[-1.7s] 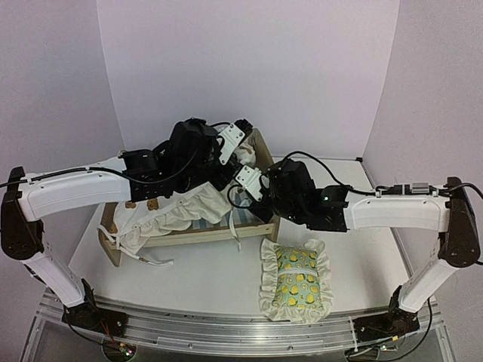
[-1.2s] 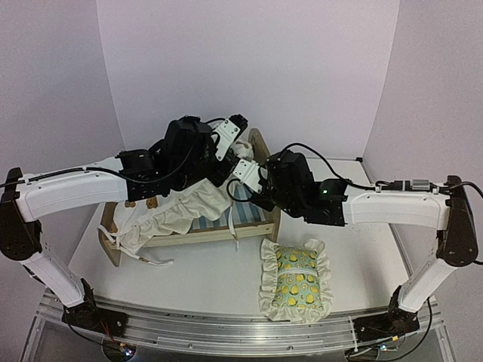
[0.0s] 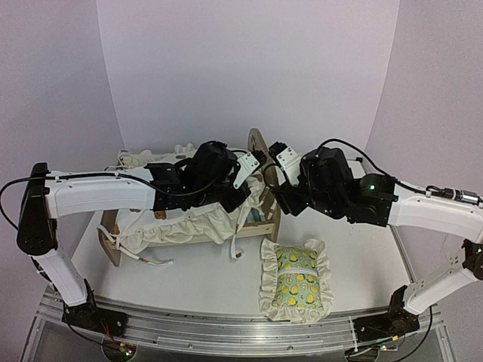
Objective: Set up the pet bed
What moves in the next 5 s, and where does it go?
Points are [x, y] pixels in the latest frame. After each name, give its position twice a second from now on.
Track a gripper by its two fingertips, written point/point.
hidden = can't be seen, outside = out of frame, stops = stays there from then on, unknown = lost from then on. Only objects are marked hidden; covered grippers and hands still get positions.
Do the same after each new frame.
robot's left gripper: [244, 184]/[244, 184] [246, 182]/[246, 182] [248, 175]/[249, 175] [249, 189]/[256, 197] [241, 184]/[267, 206] [217, 215]/[243, 234] [219, 254]/[244, 261] [232, 248]/[253, 252] [238, 235]/[259, 244] [239, 231]/[260, 240] [235, 232]/[256, 243]
robot's right gripper: [271, 190]/[292, 174] [268, 206]/[291, 189] [276, 221]/[302, 204] [285, 216]/[311, 203] [283, 220]/[302, 211] [275, 221]/[292, 213] [290, 217]/[307, 210] [294, 229]/[310, 221] [294, 230]/[309, 222] [267, 222]/[276, 218] [248, 205]/[254, 202]

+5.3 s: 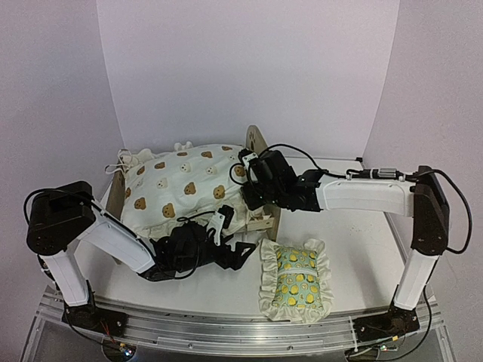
wooden pet bed frame: [193, 197] [194, 196] [195, 196] [195, 196] [195, 196] [195, 196] [195, 196] [195, 196] [197, 194] [202, 191] [202, 191]
robot's left gripper: [232, 234]/[254, 246] [238, 234]/[259, 248] [245, 226]/[265, 241] [257, 217]/[274, 229] [271, 202]/[278, 206] [273, 205]/[273, 205] [263, 200]/[270, 204] [255, 190]/[262, 194] [248, 188]/[256, 192] [258, 187]/[267, 191] [257, 186]/[269, 193]
robot's right gripper: [247, 189]/[253, 186] [243, 171]/[252, 166] [258, 171]/[272, 163] [287, 182]/[302, 176] [307, 222]/[319, 218] [286, 237]/[294, 234] [263, 244]/[271, 240] [254, 227]/[263, 224] [255, 224]/[265, 220] [271, 227]/[281, 224] [268, 223]/[277, 221]

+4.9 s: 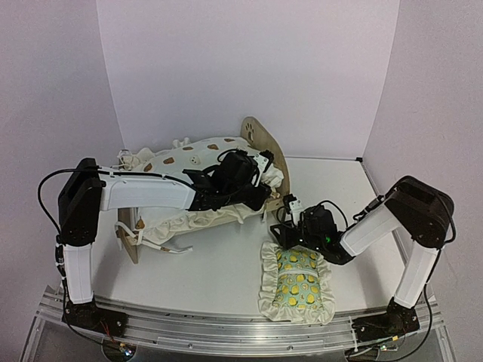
bear-print ruffled cushion: [198, 186] [198, 186] [198, 186] [198, 185] [198, 185] [198, 185] [198, 185] [194, 184] [192, 183] stops
wooden pet bed frame: [202, 191] [202, 190] [202, 190] [202, 190] [202, 189] [202, 189] [202, 189] [198, 189] [196, 189] stops
robot's left gripper: [257, 186]/[269, 193] [256, 186]/[269, 194] [252, 184]/[273, 198] [250, 176]/[272, 189] [238, 196]/[259, 208] [235, 213]/[255, 225] [235, 225]/[254, 237] [241, 239]/[259, 252] [237, 250]/[254, 268] [243, 237]/[260, 256] [247, 224]/[262, 236]
robot's right gripper: [272, 227]/[281, 224] [264, 222]/[272, 220] [279, 209]/[291, 205] [276, 195]/[288, 190] [279, 189]/[289, 185] [287, 186]/[298, 182] [285, 177]/[287, 176] [280, 175]/[283, 174] [275, 173]/[277, 172] stops

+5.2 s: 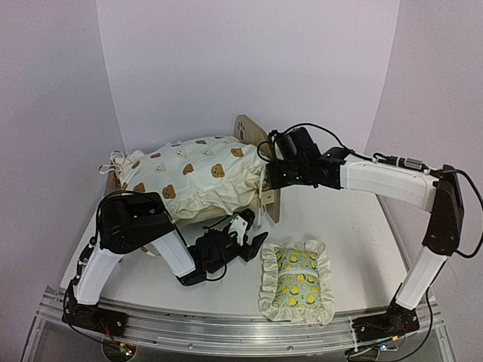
bear-print ruffled cushion: [188, 182] [185, 183] [181, 185] [181, 189] [181, 190] [181, 190] [176, 192] stops
wooden pet bed frame: [192, 189] [189, 190] [186, 190] [186, 194] [186, 195] [185, 195] [180, 197] [176, 199] stops
robot's left gripper: [251, 222]/[265, 233] [250, 222]/[264, 230] [249, 222]/[268, 230] [250, 223]/[265, 229] [261, 226]/[261, 226] [255, 236]/[255, 236] [254, 246]/[254, 246] [256, 251]/[256, 251] [254, 249]/[254, 249] [257, 257]/[257, 257] [263, 259]/[263, 259]
robot's right gripper: [271, 173]/[273, 173] [268, 176]/[271, 175] [264, 177]/[267, 177] [267, 182]/[270, 182] [268, 185]/[271, 184] [267, 185]/[271, 184] [261, 188]/[264, 187] [254, 189]/[257, 188] [253, 196]/[260, 194] [270, 203]/[289, 196] [278, 225]/[291, 221]

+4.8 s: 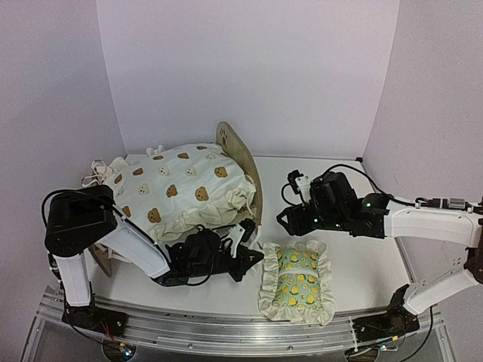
robot's left gripper: [262, 256]/[262, 256] [262, 259]/[262, 259] [264, 241]/[264, 241] [254, 256]/[254, 256] [251, 266]/[251, 266] [250, 268]/[250, 268] [250, 273]/[251, 273] [252, 274]/[252, 274] [252, 273]/[253, 275] [240, 268]/[255, 290] [222, 263]/[239, 285]
robot's right gripper: [278, 219]/[294, 213] [273, 231]/[286, 229] [270, 231]/[283, 229] [264, 234]/[276, 233] [246, 249]/[256, 252] [254, 242]/[264, 245] [247, 256]/[255, 259] [242, 257]/[247, 258] [244, 258]/[244, 258] [247, 261]/[247, 261] [239, 254]/[239, 254]

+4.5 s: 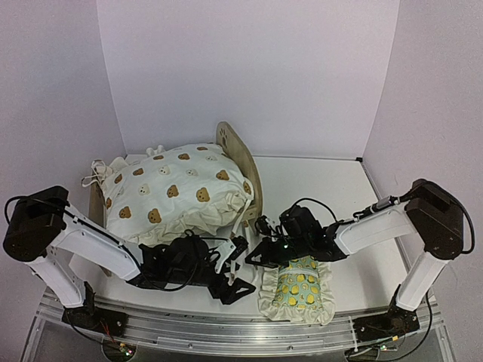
robot's left gripper: [238, 267]/[254, 288] [220, 261]/[238, 284] [200, 247]/[222, 269] [217, 256]/[236, 280] [237, 259]/[238, 259] [235, 257]/[235, 257] [231, 257]/[231, 257] [226, 250]/[226, 250] [225, 250]/[225, 250] [226, 252]/[226, 252] [228, 256]/[228, 256]
robot's right gripper: [247, 261]/[247, 261] [238, 254]/[238, 254] [230, 255]/[230, 255] [229, 249]/[229, 249] [231, 250]/[231, 250] [234, 245]/[237, 246] [243, 241]/[254, 242] [245, 252]/[257, 250] [237, 231]/[250, 232] [233, 226]/[245, 228] [227, 229]/[238, 231]

